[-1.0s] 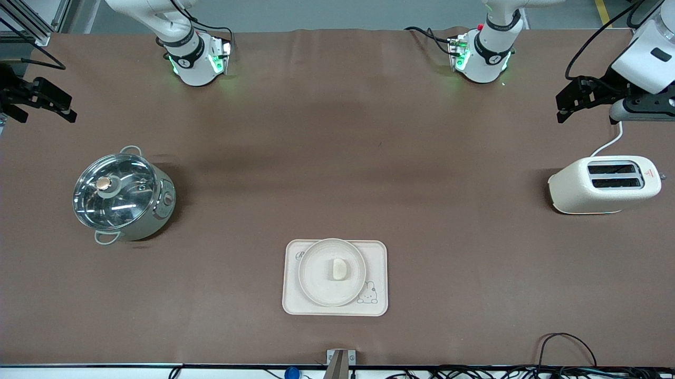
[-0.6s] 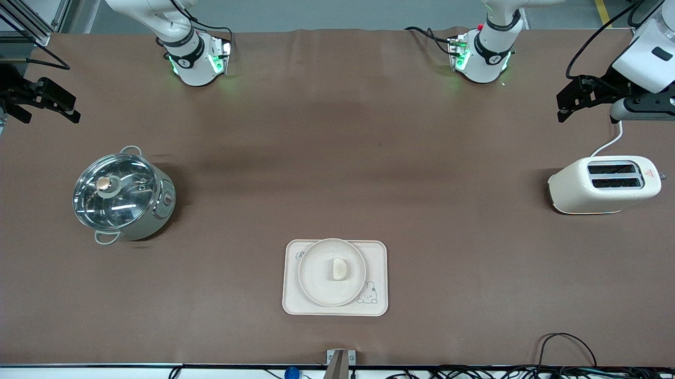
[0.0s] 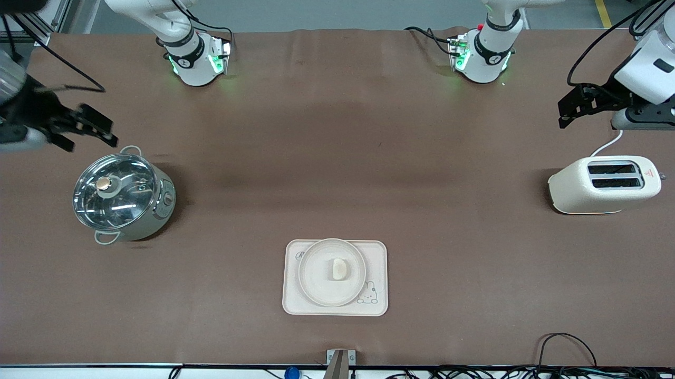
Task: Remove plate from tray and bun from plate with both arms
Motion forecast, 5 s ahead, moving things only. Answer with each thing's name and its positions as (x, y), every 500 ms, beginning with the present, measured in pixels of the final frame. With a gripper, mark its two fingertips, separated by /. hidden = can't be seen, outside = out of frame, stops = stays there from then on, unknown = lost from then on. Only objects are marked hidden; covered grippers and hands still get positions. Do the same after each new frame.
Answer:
round cream plate: (332, 273) (332, 273) (332, 273) (332, 273) (332, 273) (332, 273) (332, 273) (339, 260) (341, 232) (341, 193) (336, 196)
small pale bun: (340, 270) (340, 270) (340, 270) (340, 270) (340, 270) (340, 270) (340, 270) (346, 257) (349, 229) (347, 190) (343, 193)
robot's left gripper: (562, 125)/(610, 126) (563, 129)/(612, 130) (564, 130)/(612, 130) (566, 130)/(615, 130) (567, 130)/(615, 130) (566, 129)/(615, 130) (567, 129)/(615, 129) (563, 127)/(611, 128) (545, 136)/(590, 137) (468, 158)/(507, 159) (400, 176)/(434, 172)
robot's right gripper: (74, 148)/(114, 143) (165, 203)/(198, 201) (242, 238)/(268, 242) (281, 256)/(305, 263) (289, 262)/(304, 266) (295, 264)/(306, 266) (302, 266)/(303, 266) (310, 262)/(311, 262) (304, 227)/(305, 227) (311, 194)/(312, 194) (306, 197)/(308, 197)

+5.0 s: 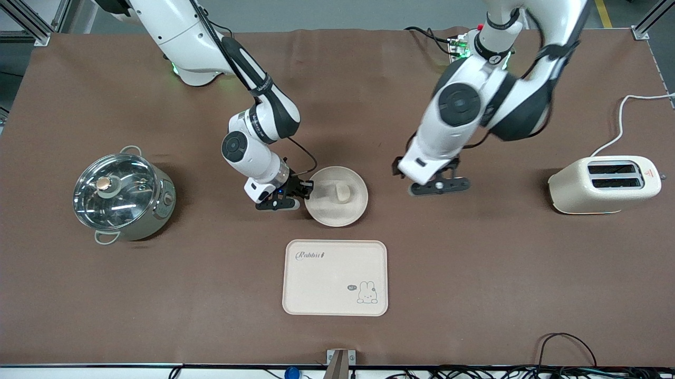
small pale bun: (343, 193) (344, 195) hidden hidden hidden hidden hidden (471, 235) stops
robot's left gripper: (402, 175)/(435, 171) (356, 185)/(384, 175) (336, 196)/(361, 184) (331, 197)/(354, 187) (338, 198)/(347, 194) (382, 215)/(384, 214) (460, 233)/(463, 230) (471, 239)/(481, 230) (479, 238)/(503, 217) (541, 200)/(578, 184) (582, 124)/(632, 121)
robot's right gripper: (307, 197)/(308, 197) (301, 200)/(311, 199) (265, 205)/(290, 205) (187, 204)/(218, 202) (94, 175)/(131, 174) (24, 146)/(72, 148) outside/(44, 146) (2, 140)/(49, 143) stops

